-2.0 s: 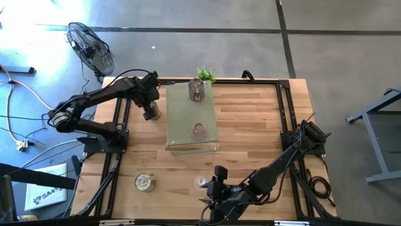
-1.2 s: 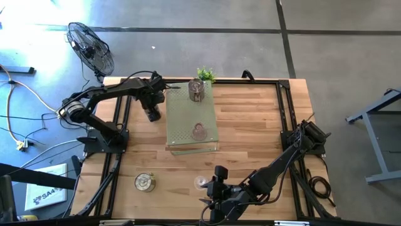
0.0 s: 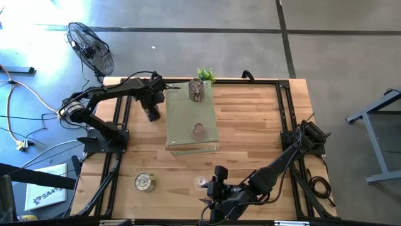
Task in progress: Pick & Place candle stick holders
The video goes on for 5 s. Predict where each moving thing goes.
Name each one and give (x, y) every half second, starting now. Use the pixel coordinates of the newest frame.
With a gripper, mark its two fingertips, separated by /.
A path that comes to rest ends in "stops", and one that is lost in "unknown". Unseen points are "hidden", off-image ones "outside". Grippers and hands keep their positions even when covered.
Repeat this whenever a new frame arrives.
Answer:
round metallic candle holder: (153, 111) hidden hidden hidden hidden (137, 99) (140, 96) (149, 94) (160, 93) (169, 93) (175, 94)
robot's left gripper: (149, 104)/(155, 116) (148, 102)/(154, 115) (148, 104)/(154, 114) (141, 103)/(147, 114) (133, 100)/(140, 112) (130, 94)/(137, 106) (131, 88)/(139, 100) (138, 86)/(146, 98) (152, 86)/(159, 99) (162, 84)/(168, 98) (168, 85)/(174, 98)

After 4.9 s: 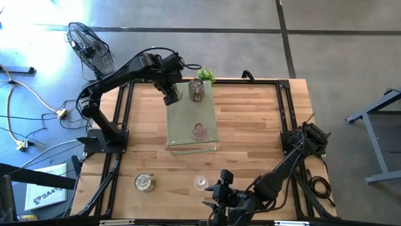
robot's left gripper: (167, 84)/(173, 97) (171, 86)/(177, 99) (172, 88)/(177, 100) (173, 90)/(178, 103) (172, 88)/(177, 102) (171, 86)/(177, 100) (163, 80)/(170, 95) (157, 87)/(160, 102) (159, 114)/(155, 133) (169, 155)/(159, 173) (169, 162)/(161, 182)

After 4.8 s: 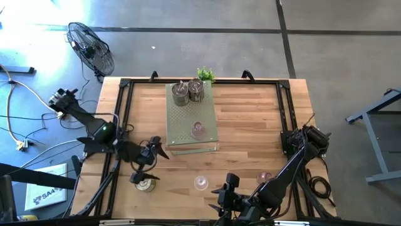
robot's left gripper: (169, 159)/(160, 179) (169, 169)/(160, 188) (170, 170)/(162, 189) (172, 171)/(163, 190) (175, 175)/(166, 193) (184, 178)/(176, 197) (193, 170)/(188, 188) (195, 172)/(190, 190) (195, 172)/(190, 190) (197, 174)/(191, 191) (203, 176)/(197, 193)

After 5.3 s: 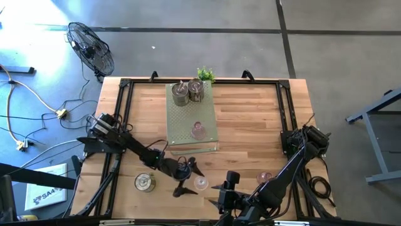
robot's left gripper: (205, 177)/(198, 194) (205, 174)/(200, 191) (206, 174)/(200, 191) (206, 174)/(200, 191) (206, 174)/(201, 191) (206, 173)/(201, 190) (207, 174)/(202, 191) (207, 174)/(202, 191) (205, 177)/(203, 186) (204, 179)/(203, 184) (204, 177)/(202, 182)

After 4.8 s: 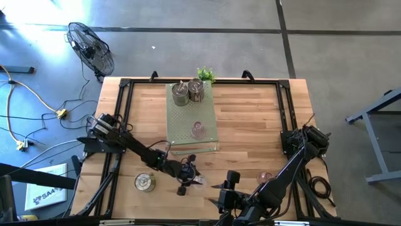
clear glass candlestick holder: (199, 181) (194, 178) (184, 170) (167, 139) (160, 115) (177, 114) (187, 117) stops
robot's left gripper: (204, 179)/(203, 184) (201, 176)/(199, 182) (186, 167)/(185, 174) (164, 139)/(164, 146) (160, 109)/(160, 115) (177, 107)/(177, 112) (187, 112)/(187, 116) (189, 111)/(190, 115) (190, 112)/(190, 116) stops

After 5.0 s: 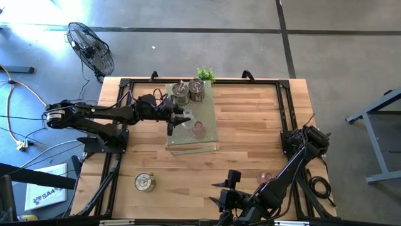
robot's left gripper: (191, 114)/(191, 119) (190, 113)/(191, 119) (190, 113)/(191, 119) (191, 114)/(191, 120) (191, 113)/(191, 119) (191, 112)/(191, 118) (191, 111)/(191, 117) (190, 108)/(191, 119) (189, 108)/(190, 120) (182, 111)/(183, 123) (173, 117)/(172, 129)

